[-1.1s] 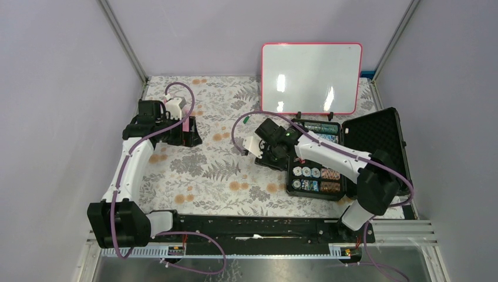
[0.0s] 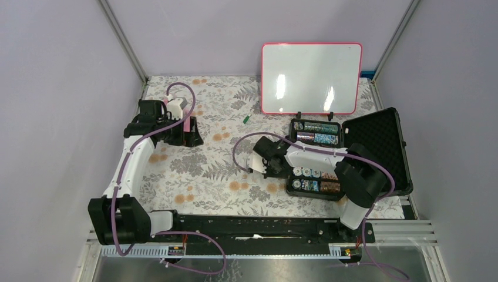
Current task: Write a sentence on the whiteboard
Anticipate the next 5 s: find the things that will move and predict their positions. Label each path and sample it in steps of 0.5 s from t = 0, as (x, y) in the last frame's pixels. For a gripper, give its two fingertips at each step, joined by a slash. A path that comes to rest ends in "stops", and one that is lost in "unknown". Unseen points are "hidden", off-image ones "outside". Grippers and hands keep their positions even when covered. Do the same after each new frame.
white marker pen: (251, 112) (249, 114) (247, 115) (244, 117) (242, 118) (239, 119) (237, 121) (234, 122) (232, 124) (230, 125) (227, 127)
green marker cap: (246, 120) (243, 122) (241, 123) (238, 125) (236, 126) (233, 128) (230, 129) (228, 131) (225, 132) (223, 134) (220, 136)
black poker chip case: (349, 156) (351, 155) (353, 154) (354, 153) (356, 152) (357, 151) (359, 151) (361, 150) (362, 149) stops
pink wedge-shaped block: (177, 115) (176, 115) (174, 115) (172, 115) (171, 115) (169, 115) (167, 115) (165, 115) (164, 115) stops
robot's left gripper: (184, 139)/(203, 142) (223, 124)/(230, 125) (268, 121)/(268, 121) (284, 131)/(284, 131) (296, 134)/(296, 134) (296, 134)/(296, 134) (250, 97)/(255, 100) (201, 116)/(207, 121) (190, 119)/(193, 125) (172, 120)/(175, 125) (215, 101)/(222, 108)
robot's right gripper: (285, 174)/(285, 174) (285, 173)/(285, 173) (284, 173)/(284, 173) (284, 173)/(284, 173) (306, 173)/(306, 173) (313, 174)/(313, 174) (279, 162)/(279, 162) (273, 152)/(276, 147) (273, 154)/(277, 149) (276, 151)/(279, 147) (285, 141)/(289, 138)

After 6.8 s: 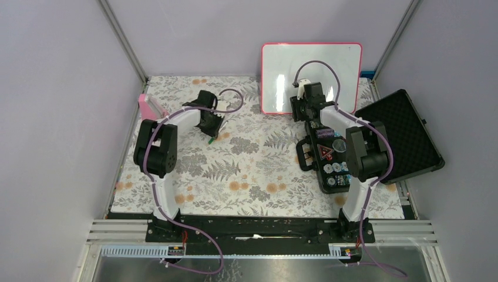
pink-framed whiteboard: (311, 78) (311, 78) (311, 78) (311, 78) (300, 79) (278, 86) (259, 98) (244, 110) (232, 120) (228, 123) (227, 123)
white marker pen: (219, 132) (208, 139) (201, 147) (198, 148) (195, 146) (191, 136) (188, 121) (188, 117) stops
green marker cap: (211, 141) (200, 148) (193, 156) (191, 157) (188, 155) (185, 146) (182, 134) (182, 131) stops
robot's left gripper: (215, 137)/(216, 137) (203, 144)/(204, 145) (197, 153)/(198, 154) (196, 153)/(197, 153) (193, 149)/(195, 150) (189, 141)/(190, 142) (186, 126)/(187, 127) (185, 120)/(186, 121) stops
robot's right gripper: (293, 117)/(301, 115) (295, 113)/(302, 112) (295, 116)/(300, 115) (296, 116)/(299, 115) (290, 118)/(293, 117) (275, 125)/(277, 124) (259, 138)/(261, 137) (244, 150)/(246, 149) (233, 164)/(235, 163) (227, 176)/(232, 172) (223, 186)/(231, 179)

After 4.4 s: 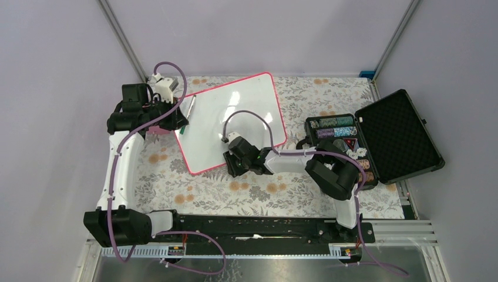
white marker pen: (188, 115) (190, 115) (197, 119) (209, 128) (224, 144) (229, 147) (233, 149) (237, 150) (239, 147) (240, 143) (244, 140)
green marker cap: (182, 129) (185, 130) (191, 134) (200, 142) (212, 155) (215, 158) (220, 159) (223, 159) (225, 156) (226, 152) (229, 149)
robot's left gripper: (186, 121)/(187, 121) (188, 121)/(190, 122) (193, 125)/(194, 126) (203, 132)/(204, 133) (220, 149)/(221, 150) (224, 152)/(224, 153) (229, 153)/(229, 154) (233, 152)/(233, 153) (229, 147)/(235, 157) (230, 149)/(233, 154) (232, 155)/(233, 159)
robot's right gripper: (229, 172)/(234, 169) (224, 186)/(232, 179) (222, 192)/(231, 181) (234, 181)/(239, 169) (244, 145)/(246, 140) (243, 145)/(244, 144) (240, 143)/(243, 143) (239, 148)/(240, 148) (240, 147)/(241, 147) (239, 143)/(240, 143) (242, 141)/(242, 141)

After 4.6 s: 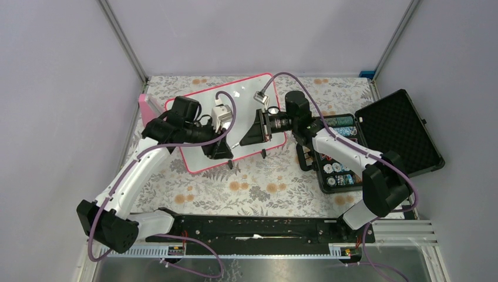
white marker pen: (240, 143) (245, 139) (246, 142) (247, 145) (248, 149) (249, 152) (249, 150) (250, 143) (275, 119) (294, 111) (297, 111)
green marker cap: (226, 151) (230, 148) (230, 151) (231, 153) (232, 156) (233, 157) (233, 156) (233, 152) (224, 171) (233, 180) (239, 181)
robot's left gripper: (230, 150)/(233, 155) (233, 156)/(234, 160) (233, 156)/(233, 158) (232, 157)/(232, 158) (233, 162)/(233, 163) (233, 163)/(233, 164) (233, 162)/(233, 163) (235, 156)/(236, 157) (226, 172)/(227, 173) (237, 182)/(237, 185) (240, 177)/(241, 186)
robot's right gripper: (240, 143)/(240, 143) (243, 141)/(243, 141) (244, 144)/(244, 144) (244, 147)/(244, 144) (242, 152)/(242, 150) (240, 154)/(240, 153) (242, 152)/(242, 151) (249, 143)/(249, 142) (271, 119)/(271, 119) (293, 109)/(294, 109) (294, 112)/(294, 112)

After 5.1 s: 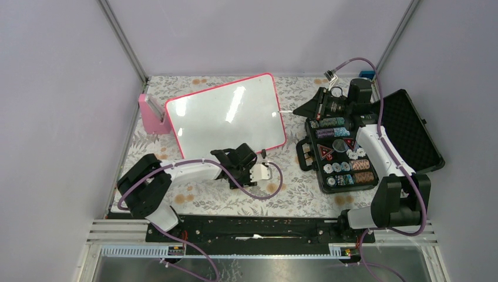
white marker pen: (296, 111) (296, 111) (296, 111) (296, 111) (296, 111) (296, 111) (296, 111) (296, 111) (296, 107) (274, 111) (245, 119)
robot's left gripper: (240, 177)/(241, 186) (239, 168)/(239, 184) (239, 163)/(233, 177) (236, 163)/(231, 170) (235, 167)/(233, 169) (241, 170)/(239, 172) (242, 174)/(241, 176) (240, 175)/(236, 179) (251, 151)/(245, 174) (192, 117)/(213, 126) (156, 124)/(176, 120)
robot's right gripper: (294, 111)/(294, 111) (293, 111)/(294, 111) (293, 111)/(293, 111) (293, 111)/(293, 111) (293, 111)/(293, 111) (293, 112)/(293, 112) (293, 112)/(293, 112) (293, 112)/(293, 112) (292, 106)/(293, 106) (268, 110)/(268, 110) (243, 122)/(243, 121)

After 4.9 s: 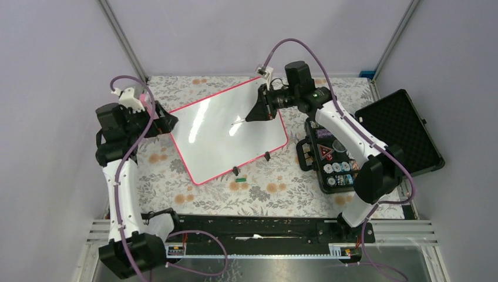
white marker pen: (248, 119) (236, 118) (219, 116) (203, 108) (201, 113) (198, 115) (196, 111) (196, 113) (196, 119) (196, 127) (196, 126)
robot's left gripper: (157, 122)/(177, 118) (167, 122)/(177, 121) (177, 117)/(177, 117) stops
robot's right gripper: (246, 119)/(246, 118) (235, 116)/(236, 115) (220, 112)/(220, 112) (199, 107)/(199, 106) (199, 116)/(199, 115) (195, 114)/(195, 113) (193, 111)/(193, 110) (194, 113)/(194, 112) (194, 113)/(194, 112) (194, 129)/(194, 128) (194, 126)/(194, 126)

